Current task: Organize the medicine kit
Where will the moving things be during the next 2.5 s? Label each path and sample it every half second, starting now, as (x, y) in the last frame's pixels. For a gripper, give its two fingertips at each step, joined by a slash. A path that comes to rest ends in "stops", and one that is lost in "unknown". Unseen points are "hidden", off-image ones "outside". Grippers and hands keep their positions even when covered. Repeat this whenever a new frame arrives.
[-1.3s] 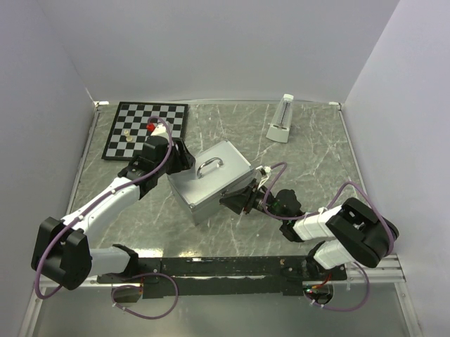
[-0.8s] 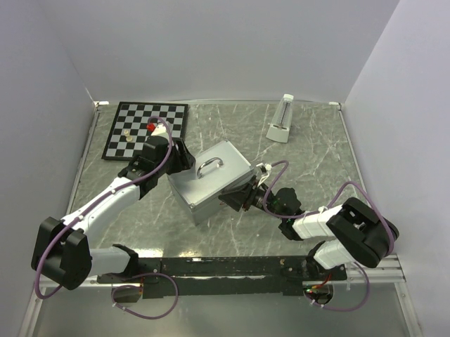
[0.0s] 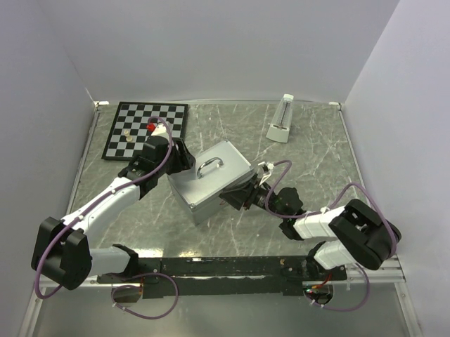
robot's right gripper: (220, 193)/(223, 189) (224, 192)/(228, 187) (223, 203)/(229, 198) (220, 203)/(227, 198) (220, 202)/(227, 197) (230, 202)/(240, 194)

